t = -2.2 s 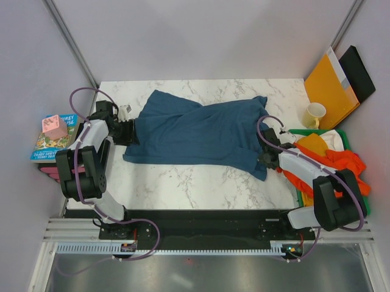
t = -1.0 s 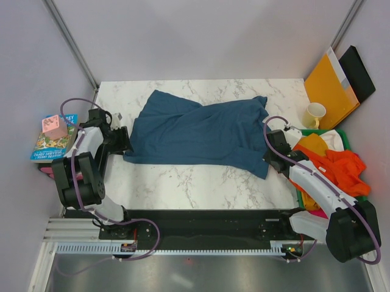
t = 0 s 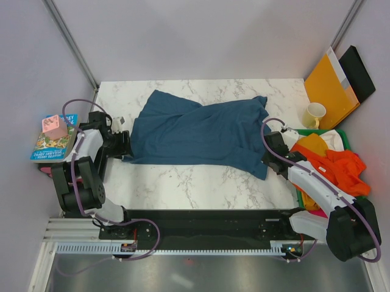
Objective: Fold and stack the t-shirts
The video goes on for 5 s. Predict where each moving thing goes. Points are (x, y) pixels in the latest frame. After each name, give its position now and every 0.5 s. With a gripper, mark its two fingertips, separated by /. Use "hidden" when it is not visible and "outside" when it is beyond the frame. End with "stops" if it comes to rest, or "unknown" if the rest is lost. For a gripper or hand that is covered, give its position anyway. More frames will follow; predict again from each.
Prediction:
blue t-shirt: (200, 134) (200, 134) (200, 134) (199, 135) (199, 135) (202, 128) (208, 117) (203, 125) (192, 144) (194, 128) (201, 83)
robot's left gripper: (122, 157)/(133, 156) (125, 164)/(133, 162) (126, 167)/(130, 166) (121, 168)/(131, 167) (125, 168)/(125, 168) (129, 149)/(129, 149) (120, 109)/(120, 109) (102, 98)/(102, 98) (105, 86)/(105, 86) (128, 77)/(128, 77) (131, 32)/(131, 32)
robot's right gripper: (269, 159)/(269, 159) (269, 160)/(269, 160) (269, 160)/(269, 160) (269, 161)/(269, 161) (269, 161)/(269, 161) (270, 152)/(270, 152) (287, 106)/(287, 106) (322, 79)/(322, 79) (295, 68)/(295, 68) (263, 60)/(263, 60) (274, 25)/(274, 25)

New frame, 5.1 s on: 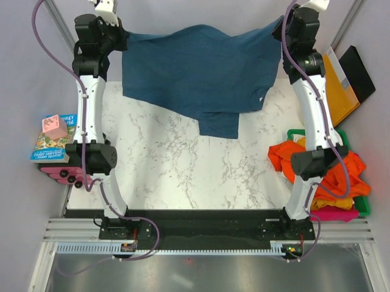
blue t-shirt: (202, 73) (207, 101) (208, 116) (212, 143) (205, 145) (199, 140) (198, 136) (196, 133) (195, 136) (194, 138) (193, 140)
robot's left gripper: (128, 33)/(128, 33) (116, 71)/(116, 71) (73, 75)/(73, 75) (103, 78)/(103, 78) (132, 83)/(132, 83) (140, 99)/(140, 99) (137, 80)/(137, 80) (135, 80)/(135, 80) (133, 90)/(133, 90) (127, 90)/(127, 90) (128, 100)/(128, 100)
robot's right gripper: (281, 20)/(281, 20) (275, 63)/(275, 63) (376, 32)/(376, 32) (307, 29)/(307, 29) (263, 51)/(263, 51) (251, 74)/(251, 74) (251, 73)/(251, 73) (249, 78)/(249, 78) (243, 95)/(243, 95) (248, 118)/(248, 118) (248, 128)/(248, 128)

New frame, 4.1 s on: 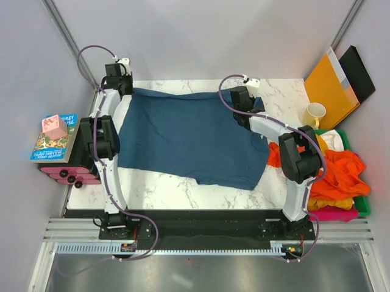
blue t-shirt: (195, 136) (194, 138) (192, 141) (191, 143) (189, 144) (188, 145) (188, 146) stops
robot's left gripper: (132, 89)/(132, 89) (126, 90)/(126, 90) (129, 104)/(129, 104) (128, 105)/(128, 105) (123, 93)/(123, 93) (122, 102)/(122, 102) (122, 110)/(122, 110) (123, 113)/(123, 113) (121, 112)/(121, 112) (120, 111)/(120, 111) (121, 121)/(124, 120)
robot's right gripper: (245, 105)/(245, 105) (249, 121)/(249, 121) (247, 130)/(247, 130) (245, 139)/(245, 139) (247, 134)/(247, 134) (248, 137)/(248, 137) (249, 146)/(249, 146) (247, 153)/(247, 153) stops

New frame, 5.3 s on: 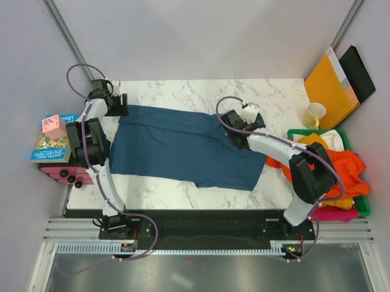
blue t-shirt: (186, 147) (187, 147) (187, 147) (189, 149) (191, 151) (193, 152) (192, 151) (192, 143) (195, 130) (200, 118) (200, 118)
robot's left gripper: (115, 114)/(128, 114) (120, 93)/(127, 93) (128, 106)/(135, 106) (128, 107)/(135, 107) (128, 109)/(136, 109) (138, 104)/(145, 105) (142, 122)/(148, 123) (143, 126)/(149, 127) (146, 113)/(152, 113) (148, 106)/(156, 107) (138, 96)/(148, 96)
robot's right gripper: (235, 132)/(249, 137) (242, 120)/(242, 120) (246, 123)/(250, 125) (251, 135)/(255, 137) (258, 139)/(264, 142) (229, 138)/(234, 139) (230, 163)/(235, 164) (224, 151)/(227, 152) (240, 135)/(243, 136) (241, 118)/(245, 119) (233, 97)/(241, 100)

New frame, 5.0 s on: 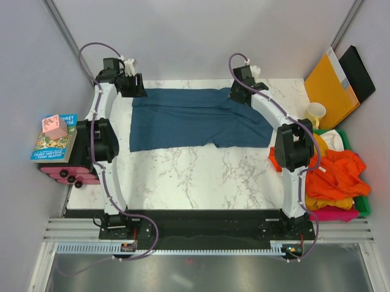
robot's left gripper: (138, 96)/(148, 96) (145, 124)/(153, 123) (143, 130)/(151, 129) (136, 128)/(144, 127) (136, 117)/(145, 116) (140, 123)/(148, 121) (140, 121)/(149, 121) (140, 122)/(149, 121) (143, 122)/(152, 121) (145, 125)/(153, 124) (146, 127)/(154, 127)
robot's right gripper: (233, 97)/(241, 100) (239, 99)/(246, 102) (242, 106)/(248, 109) (243, 105)/(249, 109) (241, 100)/(248, 103) (233, 97)/(239, 99) (232, 99)/(239, 99) (235, 102)/(241, 103) (232, 104)/(238, 105) (228, 104)/(234, 105) (228, 110)/(233, 111)

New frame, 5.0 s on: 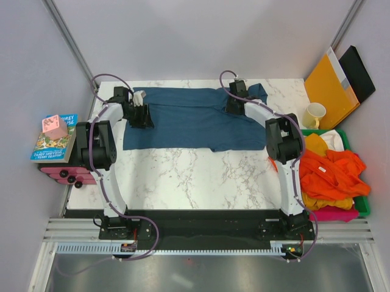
robot's left gripper: (146, 127)/(154, 127) (147, 128)/(155, 127) (148, 128)/(156, 127) (150, 128)/(158, 128) (152, 129)/(159, 129) (154, 129)/(162, 129) (154, 129)/(162, 129) (155, 131)/(163, 131) (155, 127)/(163, 127) (155, 115)/(163, 114) (157, 114)/(164, 113)
robot's right gripper: (228, 110)/(233, 111) (229, 101)/(234, 102) (229, 101)/(233, 102) (227, 110)/(230, 111) (223, 123)/(226, 123) (231, 96)/(235, 97) (235, 118)/(238, 119) (233, 130)/(235, 131) (241, 107)/(245, 108) (236, 108)/(238, 109) (239, 104)/(241, 104)

